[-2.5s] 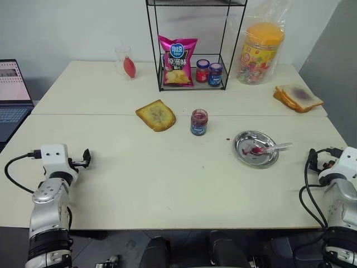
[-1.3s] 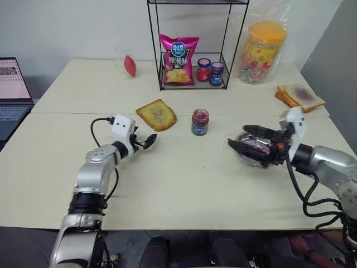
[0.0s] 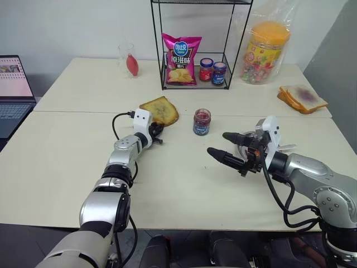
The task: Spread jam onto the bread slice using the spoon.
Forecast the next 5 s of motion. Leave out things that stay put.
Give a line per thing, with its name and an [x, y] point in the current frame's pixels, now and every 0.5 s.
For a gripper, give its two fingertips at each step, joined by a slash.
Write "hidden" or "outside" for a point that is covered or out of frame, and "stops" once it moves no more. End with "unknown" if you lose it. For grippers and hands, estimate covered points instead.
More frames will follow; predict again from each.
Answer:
toasted bread slice: [160, 112] [167, 127] [176, 145] [185, 164] [196, 164] [193, 166] stops
left gripper: [163, 125]/[152, 118] [169, 141]/[161, 135] [176, 162]/[170, 156] [183, 183]/[178, 176] [189, 182]/[186, 175] [181, 186]/[180, 171] [182, 177]/[180, 150] [191, 171]/[188, 144] [200, 165]/[196, 138] stops
right gripper: [207, 150]/[222, 135] [210, 152]/[225, 137] [214, 155]/[228, 140] [219, 159]/[232, 143] [218, 156]/[232, 142] [226, 157]/[241, 144] [256, 158]/[272, 150] [267, 148]/[274, 141] [278, 138]/[277, 131] [275, 141]/[275, 137] [277, 135]/[277, 131]

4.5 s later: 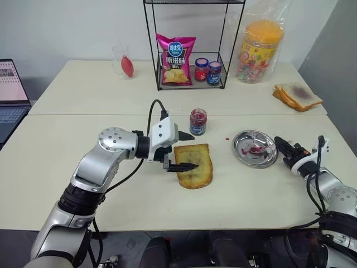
clear plastic spoon: [269, 147] [271, 142] [234, 96] [211, 99] [204, 105] [196, 112] [200, 108] [201, 106] [206, 104] [207, 102] [206, 100]
left gripper: [199, 166]/[195, 138] [199, 166]/[195, 139] [179, 146]/[166, 127] [174, 144]/[156, 129] [175, 145]/[157, 129] [176, 146]/[158, 130] [178, 146]/[161, 130] [177, 145]/[160, 129] [178, 143]/[161, 127] [176, 143]/[160, 126] [171, 143]/[154, 124]
right gripper: [275, 141]/[275, 137] [277, 135]/[277, 131] [239, 84]/[240, 80] [210, 89]/[211, 85] [199, 98]/[201, 95] [189, 108]/[190, 106] [195, 102]/[196, 99] [202, 95]/[202, 93] [209, 94]/[209, 91] [210, 92]/[211, 89] [211, 91]/[212, 87]

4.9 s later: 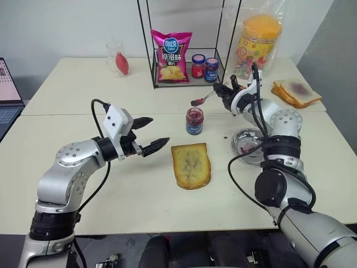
clear plastic spoon: [208, 95] [200, 116] [193, 144] [194, 148] [199, 140] [196, 140] [202, 144] [205, 141] [201, 150] stops
left gripper: [170, 138]/[153, 119] [172, 165]/[158, 144] [170, 190]/[157, 166] [169, 192]/[156, 168] [169, 190]/[156, 166] [170, 187]/[157, 163] [170, 187]/[157, 163] [170, 186]/[157, 162] [171, 187]/[158, 163] stops
right gripper: [214, 87]/[214, 84] [202, 105]/[203, 101] [192, 131]/[193, 128] [191, 138]/[192, 135] [194, 131]/[195, 129] [194, 128]/[195, 125] [200, 132]/[201, 130] [204, 130]/[205, 127] [200, 138]/[202, 135] [202, 140]/[204, 137] [203, 137]/[204, 134]

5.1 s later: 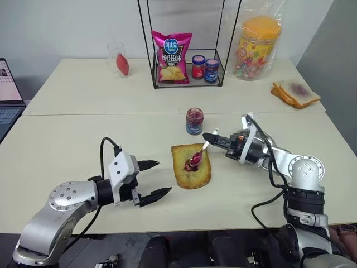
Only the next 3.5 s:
clear plastic spoon: [203, 149] [209, 154] [214, 133] [271, 128] [273, 141] [273, 146] stops
left gripper: [172, 188]/[160, 162] [173, 188]/[161, 164] [172, 178]/[162, 152] [205, 165]/[201, 137] [219, 162]/[213, 136] [218, 162]/[211, 137] [189, 153]/[181, 130] [162, 146]/[152, 125]
right gripper: [202, 136]/[204, 133] [208, 142]/[209, 140] [214, 120]/[215, 117] [274, 117]/[276, 113] [278, 132]/[279, 129] [275, 135]/[276, 132] [289, 137]/[292, 134] [295, 140]/[313, 138]

